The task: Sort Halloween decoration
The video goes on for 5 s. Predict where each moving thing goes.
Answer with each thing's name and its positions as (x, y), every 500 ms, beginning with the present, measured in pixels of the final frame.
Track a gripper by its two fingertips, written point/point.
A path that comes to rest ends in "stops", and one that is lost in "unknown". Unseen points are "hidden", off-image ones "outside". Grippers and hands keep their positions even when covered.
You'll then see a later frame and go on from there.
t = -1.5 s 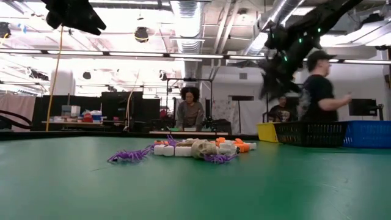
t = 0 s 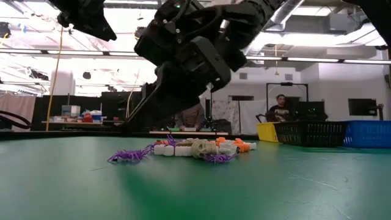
purple toy spider: (136, 155) (132, 153) (128, 152) (132, 145) (170, 102) (252, 98) (272, 117) hidden hidden hidden hidden
robot's right gripper: (132, 121)/(125, 127) (147, 152)/(131, 150) (141, 162)/(132, 160) (134, 149)/(131, 149) (166, 103)/(165, 104) (247, 100)/(248, 100) (271, 113)/(274, 113) (251, 95)/(255, 97) (212, 47)/(208, 57) (173, 99)/(174, 103) (164, 126)/(163, 128)

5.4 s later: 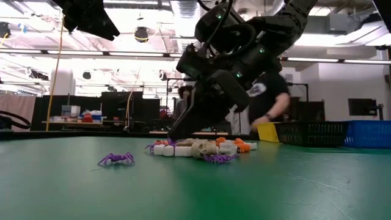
purple toy spider: (156, 148) (156, 148) (156, 148) (156, 148) (156, 148) (156, 148) (155, 148) (155, 148) (156, 147) (157, 147) (155, 132)
purple toy spider: (171, 143) (171, 143) (171, 143) (171, 143) (171, 143) (171, 143) (169, 145) (169, 145) (169, 144) (170, 144) (172, 120)
robot's right gripper: (171, 136)/(169, 136) (172, 138)/(171, 138) (173, 138)/(171, 138) (171, 136)/(169, 136) (170, 135)/(168, 135) (172, 137)/(171, 137) (164, 126)/(164, 126) (150, 123)/(145, 126) (165, 143)/(159, 145) (162, 144)/(162, 144) (155, 109)/(155, 109)

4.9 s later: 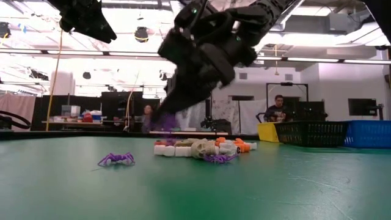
purple toy spider: (159, 127) (142, 151) stops
purple toy spider: (168, 123) (189, 109) (225, 115) (216, 134) hidden hidden hidden hidden hidden hidden hidden
robot's right gripper: (154, 118)/(154, 118) (183, 105)/(183, 105) (220, 113)/(220, 113) (217, 128)/(218, 129) (213, 127)/(213, 127) (201, 147)/(202, 145) (204, 147)/(204, 147) (204, 102)/(204, 102) (258, 96)/(258, 96) (272, 115)/(275, 115) (231, 92)/(234, 94)

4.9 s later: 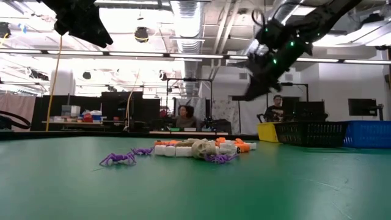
robot's left gripper: (107, 45)/(112, 42) (106, 45)/(112, 42) (109, 31)/(115, 29) (91, 26)/(95, 22) (80, 31)/(76, 20) (72, 5)/outside (73, 21)/(58, 5) (86, 34)/(77, 20) (95, 42)/(90, 30) (101, 59)/(95, 48) (103, 65)/(102, 56)
robot's right gripper: (242, 100)/(246, 102) (220, 105)/(221, 106) (207, 108)/(209, 108) (212, 41)/(213, 44) (241, 13)/(241, 17) (266, 1)/(265, 6) (270, 36)/(269, 43) (257, 36)/(256, 42) (250, 53)/(251, 58) (247, 65)/(248, 69) (229, 105)/(232, 105)

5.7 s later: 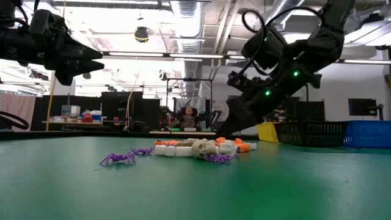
robot's right gripper: (217, 135)/(224, 134) (220, 149)/(228, 147) (221, 138)/(222, 138) (268, 91)/(269, 91) (276, 109)/(284, 108) (232, 90)/(237, 97) (202, 100)/(203, 105) (209, 136)/(210, 137) (213, 147)/(213, 147) (211, 145)/(211, 145) (219, 121)/(219, 121)

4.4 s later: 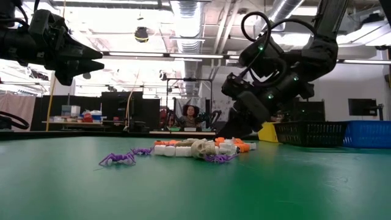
small orange decoration: hidden (208, 126) (266, 105) (291, 111) hidden hidden hidden hidden hidden hidden hidden
small orange decoration: hidden hidden hidden hidden hidden hidden hidden hidden hidden (220, 125) (272, 97)
robot's right gripper: (212, 146)/(212, 146) (212, 126)/(213, 126) (269, 104)/(270, 104) (294, 109)/(300, 108) (273, 104)/(282, 105) (212, 94)/(217, 97) (189, 120)/(194, 123) (199, 144)/(203, 143) (204, 146)/(204, 146) (210, 116)/(210, 116) (283, 95)/(283, 95)

